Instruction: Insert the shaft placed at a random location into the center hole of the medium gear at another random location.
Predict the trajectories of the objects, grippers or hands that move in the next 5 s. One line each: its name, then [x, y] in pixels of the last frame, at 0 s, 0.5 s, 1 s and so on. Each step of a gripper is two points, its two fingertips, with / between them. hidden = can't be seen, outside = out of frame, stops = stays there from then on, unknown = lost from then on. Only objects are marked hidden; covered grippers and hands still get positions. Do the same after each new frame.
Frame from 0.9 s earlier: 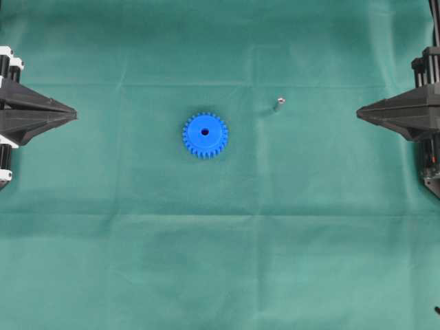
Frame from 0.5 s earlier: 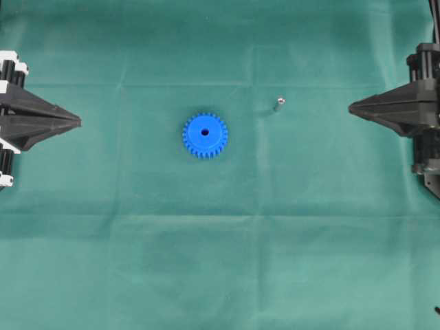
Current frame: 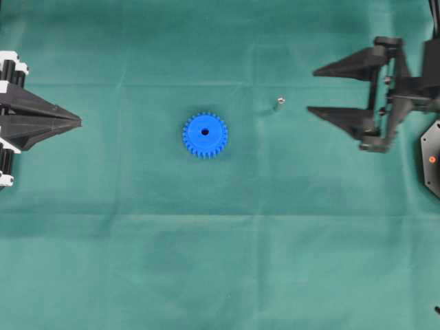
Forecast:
small metal shaft: [280, 104] [280, 104] [280, 104] [277, 103] [272, 103] [267, 102] [247, 108] [215, 120] [201, 124] [203, 124] [206, 122]
robot's right gripper: [301, 113]/[308, 67] [277, 117]/[286, 81] [271, 116]/[280, 85] [275, 103]/[277, 98] [274, 97]/[276, 91] [270, 92]/[271, 86] [220, 117]/[221, 111] [192, 125]/[193, 118] [194, 128]/[195, 121] [195, 125]/[196, 119] [197, 121]/[198, 115]

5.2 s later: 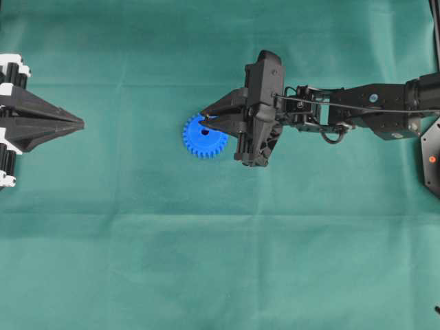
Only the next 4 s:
small metal shaft: [207, 120] [204, 124] [205, 128] [206, 130] [206, 131] hidden [206, 131] stops
robot's right gripper: [198, 120]/[199, 113] [195, 125]/[196, 119] [197, 128]/[198, 123] [198, 130]/[199, 124] [196, 140]/[200, 115] [193, 133]/[198, 102] [201, 127]/[205, 95] [235, 132]/[239, 100] [260, 134]/[264, 101]

